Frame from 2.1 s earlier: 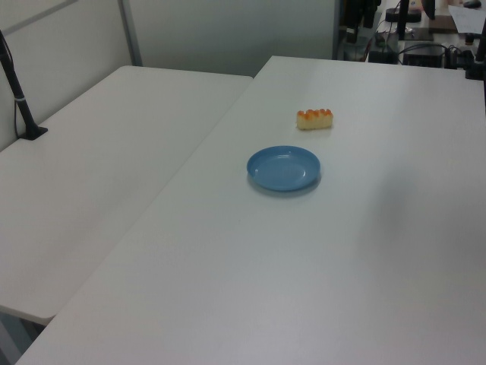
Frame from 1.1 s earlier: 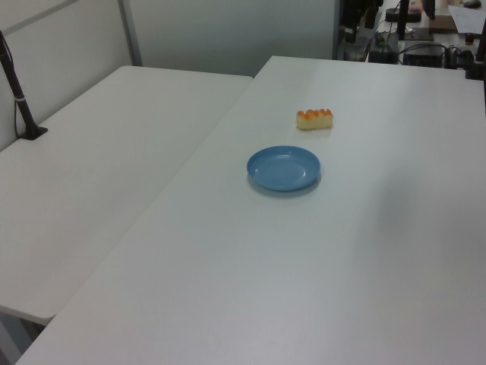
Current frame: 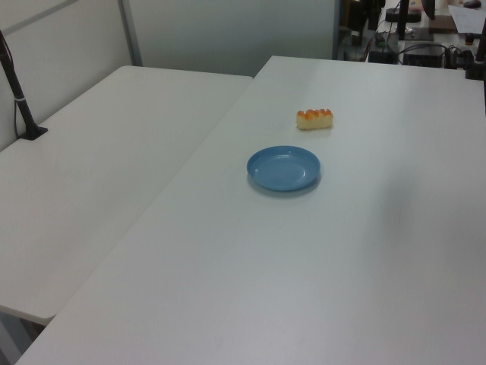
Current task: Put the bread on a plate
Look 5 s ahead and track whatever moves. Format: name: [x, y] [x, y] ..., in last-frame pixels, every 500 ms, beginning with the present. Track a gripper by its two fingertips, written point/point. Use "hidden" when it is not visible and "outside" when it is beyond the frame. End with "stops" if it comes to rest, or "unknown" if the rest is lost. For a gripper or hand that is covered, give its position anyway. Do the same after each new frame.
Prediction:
gripper: [373, 30]/[357, 45] [376, 31]/[363, 46] [367, 33]/[353, 45] [365, 36]/[351, 49] [366, 37]/[352, 50] [373, 27]/[368, 40] [365, 47]/[364, 60] [344, 74]/[342, 88] [325, 87]/[323, 101] [318, 96]/[316, 112] [319, 102]/[318, 118]

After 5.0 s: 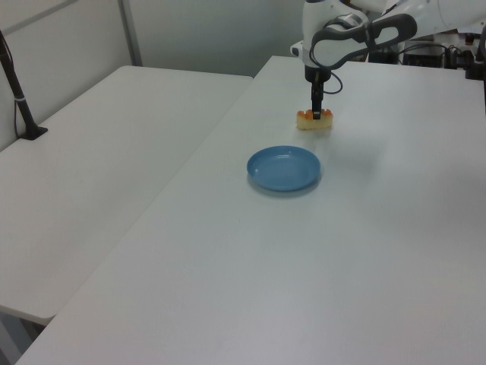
small bread loaf with orange top: [314, 119] [314, 119] [312, 107] [318, 80] [312, 79] [300, 125] [290, 150] [284, 164] [283, 169] stops
gripper: [319, 102]/[318, 118] [320, 113]/[319, 125] [317, 105]/[316, 111] [324, 78]/[322, 84] [317, 81]/[314, 86] [307, 124]/[302, 131] [297, 148]/[291, 154] [295, 147]/[283, 158] [296, 139]/[279, 155] [314, 81]/[294, 94] [359, 25]/[340, 38]

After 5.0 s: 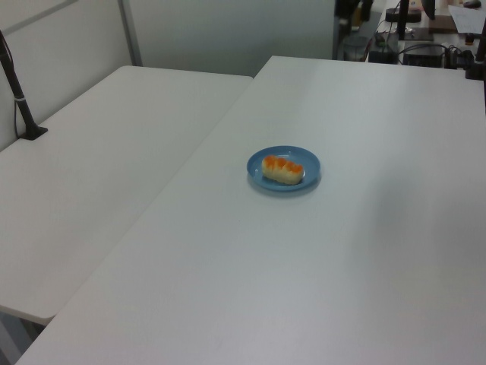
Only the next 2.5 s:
gripper: [365, 20]/[346, 33] [376, 10]/[358, 22] [370, 28]/[354, 40] [368, 31]/[355, 45] [370, 31]/[359, 46] [371, 31]/[359, 45]

